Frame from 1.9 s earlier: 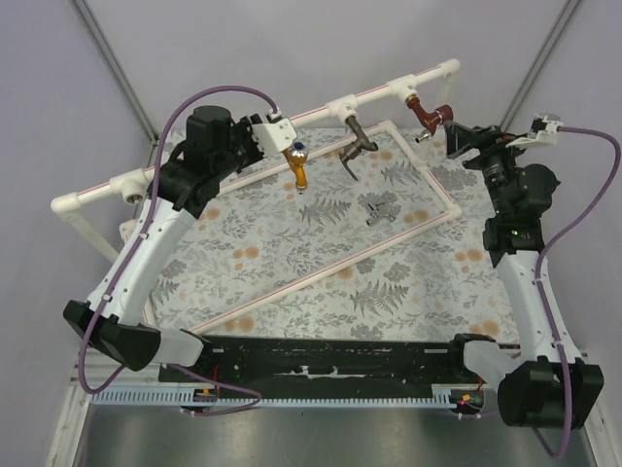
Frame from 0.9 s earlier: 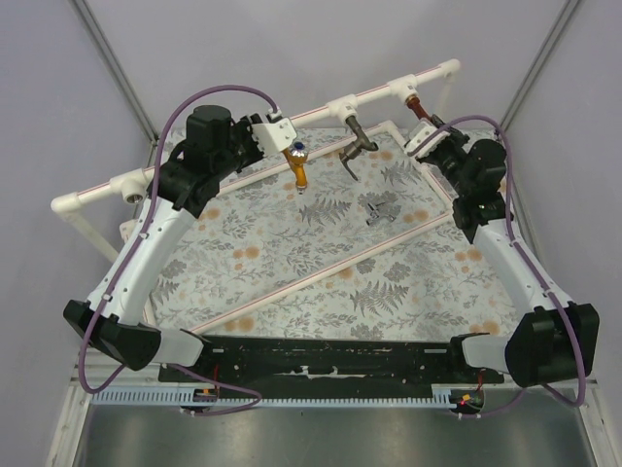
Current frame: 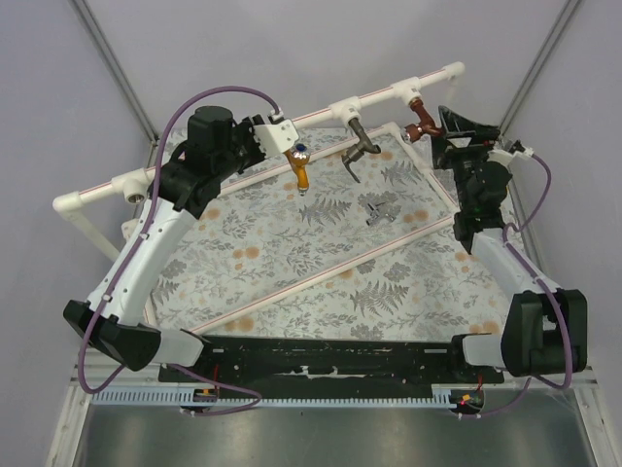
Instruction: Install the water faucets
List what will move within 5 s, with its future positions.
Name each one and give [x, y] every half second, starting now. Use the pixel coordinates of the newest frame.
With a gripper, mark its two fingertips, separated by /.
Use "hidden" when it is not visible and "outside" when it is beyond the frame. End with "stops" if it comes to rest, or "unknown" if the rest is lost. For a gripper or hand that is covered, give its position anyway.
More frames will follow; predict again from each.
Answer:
robot's right gripper: [442, 108]/[435, 130] [448, 132]/[487, 125] [421, 152]/[441, 120] [425, 122]/[429, 118] [420, 113]/[422, 117] [445, 113]/[460, 127] [435, 150]/[468, 121] [423, 132]/[437, 114] [420, 123]/[427, 124] [453, 96]/[444, 119] [448, 126]/[491, 115]

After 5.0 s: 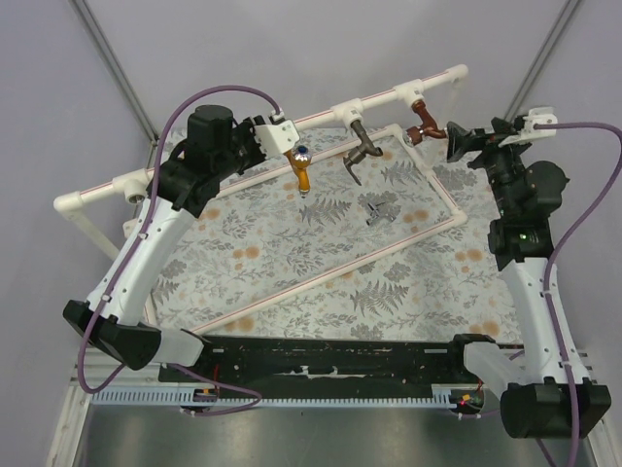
robot's right gripper: [450, 123]/[491, 118] [425, 152]/[446, 119] [429, 128]/[436, 119] [421, 119]/[425, 125] [455, 114]/[470, 130] [440, 152]/[476, 126] [427, 142]/[445, 118] [423, 128]/[430, 129] [437, 105]/[432, 119] [445, 126]/[478, 125] [431, 151]/[453, 122]

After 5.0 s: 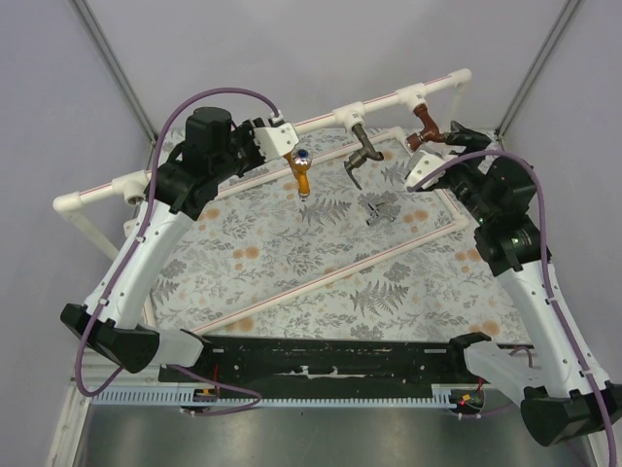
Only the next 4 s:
robot's left gripper: [254, 136]/[261, 148] [254, 136]/[261, 148] [253, 136]/[260, 148] [254, 135]/[260, 147] [253, 136]/[260, 148] [226, 121]/[256, 148] [133, 189]/[178, 190] [129, 237]/[169, 232] [129, 248]/[168, 239]
robot's right gripper: [431, 151]/[453, 122] [428, 143]/[437, 117] [429, 129]/[436, 122] [422, 128]/[431, 127] [426, 123]/[454, 118] [452, 144]/[499, 134] [480, 182]/[530, 181] [481, 198]/[527, 202] [474, 199]/[518, 204]

